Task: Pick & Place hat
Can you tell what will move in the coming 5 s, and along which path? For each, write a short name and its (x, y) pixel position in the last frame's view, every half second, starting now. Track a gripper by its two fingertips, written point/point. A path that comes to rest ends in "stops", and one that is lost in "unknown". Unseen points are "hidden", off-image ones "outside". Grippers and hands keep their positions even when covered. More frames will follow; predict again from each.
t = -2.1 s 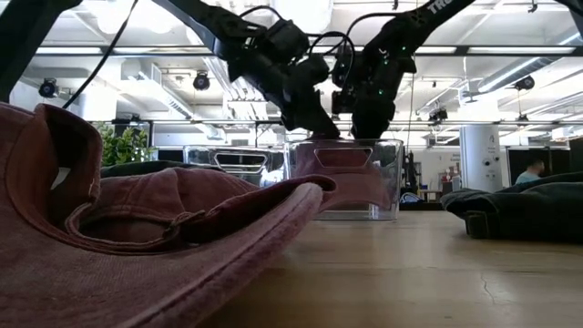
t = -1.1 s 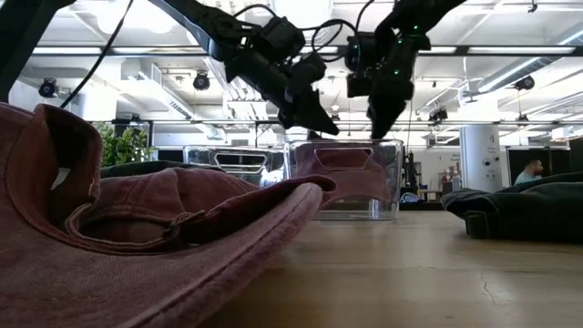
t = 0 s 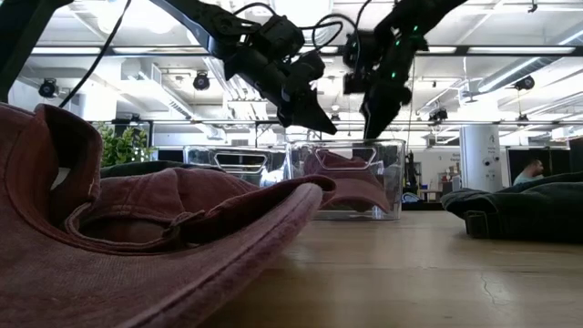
maroon baseball cap: (137, 223) (137, 223) (137, 223) (137, 223) (137, 223) (137, 223) (137, 223) (137, 223) (137, 223) (144, 221) (179, 204)
robot's left gripper: (335, 130)/(335, 130) (313, 103)/(313, 103) (320, 125)/(320, 125) (316, 141)/(316, 141) (312, 148)/(312, 148) (326, 118)/(326, 118) (289, 52)/(289, 52) (160, 36)/(160, 36) outside (14, 161)/(14, 161) (161, 117)/(161, 117)
robot's right gripper: (367, 146)/(364, 148) (361, 131)/(358, 139) (349, 159)/(348, 165) (339, 183)/(338, 186) (335, 186)/(335, 188) (343, 149)/(342, 154) (368, 123)/(365, 132) (371, 91)/(366, 106) (344, 57)/(345, 84) (293, 62)/(303, 97) (261, 57)/(273, 100)

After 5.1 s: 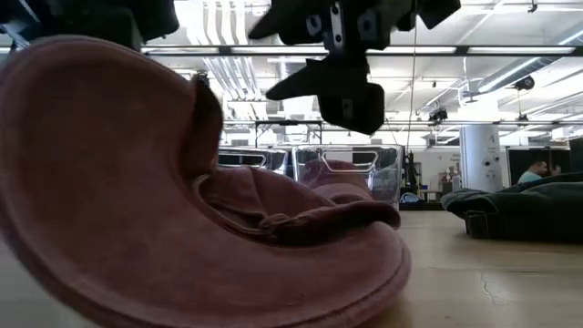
maroon baseball cap: (187, 200) (211, 197) (236, 193) (255, 178) (268, 145) (268, 108) (247, 93) (320, 158) (349, 179) (363, 198) (363, 198)
dark green baseball cap: hidden hidden hidden hidden hidden (235, 202) (233, 202) (224, 203) (219, 203) stops
robot's left gripper: (179, 110)/(179, 110) (206, 107)/(206, 107) (247, 98)/(247, 98) (248, 93)/(248, 93) (235, 52)/(235, 52) outside outside (175, 26)/(175, 26) (219, 103)/(219, 103) (249, 137)/(249, 137) (242, 124)/(242, 124)
robot's right gripper: (257, 40)/(272, 93) (226, 47)/(253, 114) (226, 70)/(253, 124) (234, 86)/(249, 118) (248, 112)/(249, 113) (243, 9)/(244, 10) (264, 41)/(265, 42) (373, 125)/(374, 126) (420, 178)/(430, 188) (437, 113)/(448, 135) (417, 105)/(433, 138)

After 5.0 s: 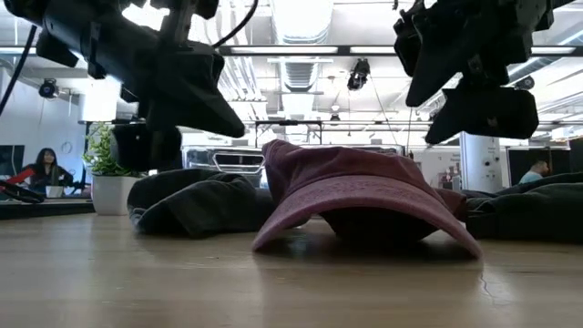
maroon baseball cap: (363, 198) (363, 198) (363, 198) (371, 191) (380, 185) (379, 161) (319, 194) (304, 188) (302, 193) (304, 200) (320, 202)
clear plastic bin: (347, 181) (347, 181) (347, 181) hidden hidden (363, 182) stops
dark green baseball cap: (219, 203) (219, 203) (220, 205) (240, 204) (260, 203) stops
robot's left gripper: (242, 124)/(242, 124) (258, 108)/(259, 106) (257, 209)/(272, 186) (273, 221)/(287, 199) (320, 206)/(332, 183) (334, 141)/(339, 106) (272, 181)/(282, 160) (245, 193)/(257, 179) (214, 157)/(223, 146) (166, 70)/(158, 38) (268, 149)/(282, 189)
robot's right gripper: (417, 105)/(433, 138) (418, 101)/(436, 140) (451, 174)/(469, 208) (487, 237)/(499, 260) (479, 238)/(489, 259) (485, 240)/(492, 261) (477, 231)/(487, 253) (357, 84)/(370, 118) (298, 168)/(316, 187) (306, 157)/(323, 178) (341, 160)/(351, 179)

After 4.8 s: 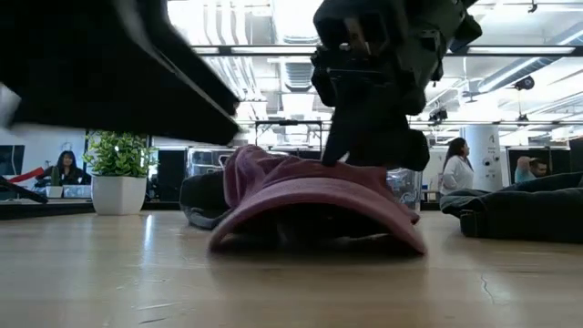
maroon baseball cap: (314, 201) (330, 203) (355, 179) (391, 116) (388, 97) (360, 106) (339, 114) (345, 116) (346, 126) (345, 140) (348, 142)
robot's left gripper: (233, 105)/(234, 128) (274, 170)/(293, 214) (282, 157)/(304, 193) (315, 117)/(316, 118) outside (309, 51)/(310, 52) (317, 94)/(318, 94) (324, 83)/(325, 82) (318, 113)/(319, 113) (319, 138)/(322, 140) (319, 139)/(321, 140)
robot's right gripper: (331, 165)/(343, 184) (349, 142)/(357, 166) (341, 117)/(348, 148) (342, 19)/(345, 52) outside outside/(419, 8) outside/(447, 16) (448, 5)/(452, 20) (452, 10)/(455, 25) (451, 23)/(457, 39) (395, 89)/(405, 100)

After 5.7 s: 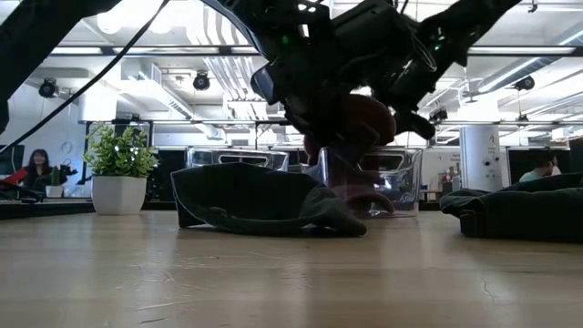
maroon baseball cap: (350, 190) (353, 191) (360, 191) stops
maroon baseball cap: (352, 146) (356, 153) (362, 153) (365, 148) (368, 147) (367, 146) (366, 148) stops
robot's left gripper: (317, 127)/(319, 129) (320, 146)/(324, 149) (326, 146)/(336, 151) (338, 143)/(348, 147) (347, 138)/(357, 144) (338, 113)/(347, 120) (341, 117)/(351, 123) (359, 106)/(370, 110) (306, 118)/(317, 119) (298, 141)/(309, 136) (298, 145)/(307, 138)
robot's right gripper: (361, 141)/(369, 148) (374, 123)/(384, 130) (399, 111)/(408, 124) (376, 151)/(388, 159) (378, 161)/(390, 164) (378, 169)/(389, 171) (376, 168)/(388, 171) (377, 168)/(388, 171) (379, 164)/(390, 167) (379, 138)/(389, 141) (357, 144)/(369, 148)

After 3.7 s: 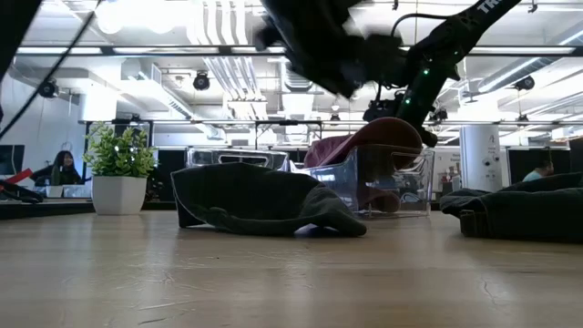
maroon baseball cap: (359, 191) (359, 191) (359, 191) (359, 191) (355, 191) (348, 191) (340, 192) (340, 192) (344, 193) (348, 193) (350, 193)
maroon baseball cap: (366, 151) (366, 151) (366, 151) (366, 152) (360, 155) (353, 159) (339, 167) (339, 167) (346, 168) (353, 169) (356, 170)
clear plastic bin: (363, 182) (363, 182) (363, 182) (363, 182) (360, 182) (355, 182) (343, 181) (343, 181) (346, 181) stops
clear plastic bin: (238, 182) (239, 182) (241, 182) (241, 182) (239, 182) (236, 182) (220, 182) stops
robot's left gripper: (340, 94)/(351, 98) (301, 135)/(312, 135) (290, 150)/(300, 143) (309, 128)/(318, 120) (333, 140)/(343, 132) (351, 146)/(362, 139) (351, 148)/(362, 142) (353, 140)/(363, 134) (349, 149)/(361, 143) (352, 165)/(363, 160) (370, 158)/(381, 153)
robot's right gripper: (377, 168)/(388, 171) (381, 157)/(390, 159) (369, 131)/(379, 135) (353, 147)/(364, 152) (340, 168)/(348, 175) (319, 157)/(326, 168) (303, 165)/(310, 177) (318, 143)/(323, 152) (369, 182)/(378, 187) (378, 190)/(386, 195) (379, 187)/(387, 192)

